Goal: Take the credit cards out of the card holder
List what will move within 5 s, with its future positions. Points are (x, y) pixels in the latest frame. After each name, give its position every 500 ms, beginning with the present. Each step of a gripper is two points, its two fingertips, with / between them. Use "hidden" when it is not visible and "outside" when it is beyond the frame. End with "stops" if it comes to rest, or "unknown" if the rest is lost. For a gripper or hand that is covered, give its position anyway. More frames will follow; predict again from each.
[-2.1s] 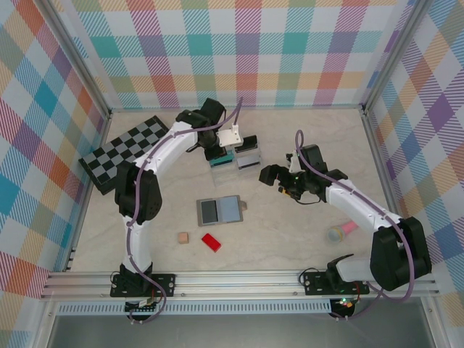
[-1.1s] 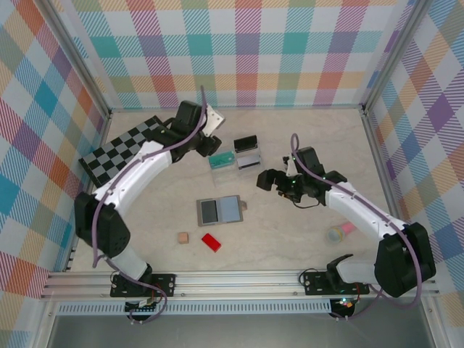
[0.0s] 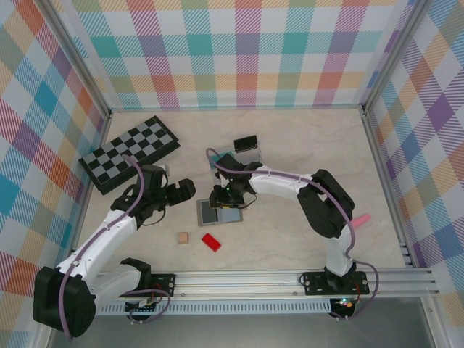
black credit card: (210, 212) (210, 212) (210, 212) (210, 212) (210, 212) (210, 212) (213, 211) (216, 211) (217, 211) (217, 211) (220, 205)
robot's left gripper: (170, 195)/(191, 187) (185, 205)/(196, 199) (200, 208)/(203, 207) (201, 211)/(202, 210) (201, 211)/(201, 211) (201, 211)/(201, 211) (200, 211)/(202, 210) (200, 211)/(202, 210) (205, 211)/(207, 210) (209, 214)/(209, 214) (206, 214)/(211, 212)
robot's right gripper: (213, 206)/(221, 206) (217, 206)/(221, 206) (215, 205)/(218, 206) (216, 206)/(219, 207) (216, 207)/(218, 207) (214, 207)/(217, 207) (218, 207)/(219, 207) (222, 206)/(225, 207) (221, 206)/(226, 207) (219, 207)/(223, 208) (225, 205)/(225, 205)

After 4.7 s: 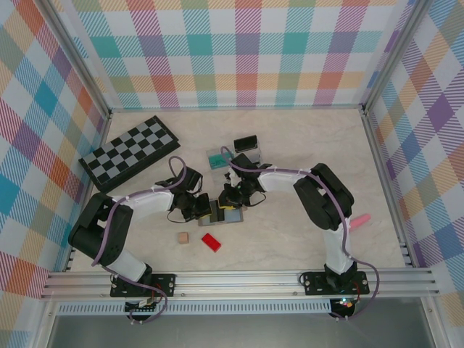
black credit card: (218, 211) (222, 200) (227, 189) (230, 180) (231, 176) (231, 178) (224, 177) (237, 152) (251, 138) (249, 143) (247, 144)
robot's left gripper: (209, 214)/(209, 214) (203, 213)/(211, 209) (205, 194)/(220, 186) (218, 185)/(228, 175) (227, 180)/(229, 177) (227, 178)/(227, 178) (219, 180)/(219, 180) (233, 152)/(233, 152) (246, 141)/(246, 141) (247, 142)/(247, 142) (248, 138)/(248, 138)
robot's right gripper: (220, 207)/(222, 208) (231, 201)/(231, 201) (244, 185)/(244, 185) (235, 175)/(235, 175) (236, 173)/(236, 173) (238, 174)/(239, 176) (249, 171)/(266, 178) (265, 184)/(286, 190) (270, 187)/(290, 194) (271, 184)/(292, 192) (271, 183)/(291, 190)

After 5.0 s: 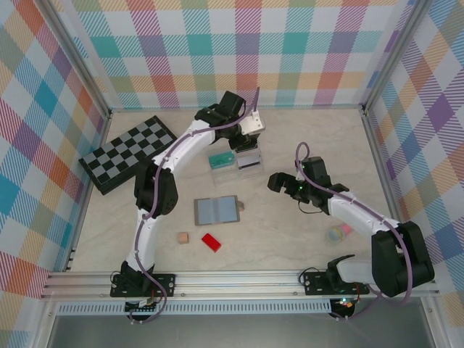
robot's left gripper: (248, 138)/(248, 138) (247, 140)/(247, 140) (245, 137)/(246, 141) (243, 131)/(247, 138) (211, 132)/(226, 140) (182, 180)/(203, 176) (191, 209)/(201, 205) (197, 211)/(202, 209) (196, 214)/(202, 211) (203, 212)/(206, 210) (207, 209)/(209, 208)
robot's right gripper: (271, 183)/(291, 190) (271, 182)/(291, 190) (271, 182)/(291, 190) (271, 182)/(291, 190) (268, 185)/(288, 192) (247, 188)/(267, 191) (225, 203)/(241, 202) (223, 208)/(236, 208) (225, 215)/(238, 214) stops

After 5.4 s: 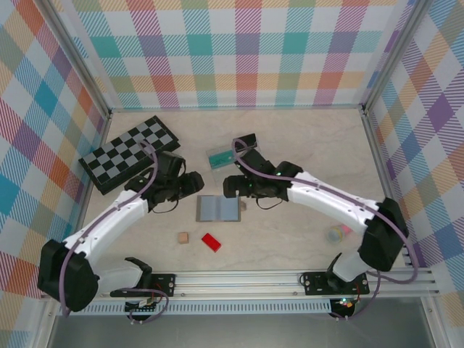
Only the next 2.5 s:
robot's left gripper: (184, 189)/(199, 183) (136, 175)/(163, 165) (126, 191)/(152, 182) (141, 179)/(166, 176) (150, 176)/(174, 175) (151, 169)/(175, 168)
robot's right gripper: (230, 189)/(255, 187) (287, 157)/(316, 159) (320, 172)/(349, 178) (320, 174)/(347, 178) (308, 169)/(333, 170) (306, 169)/(330, 169)

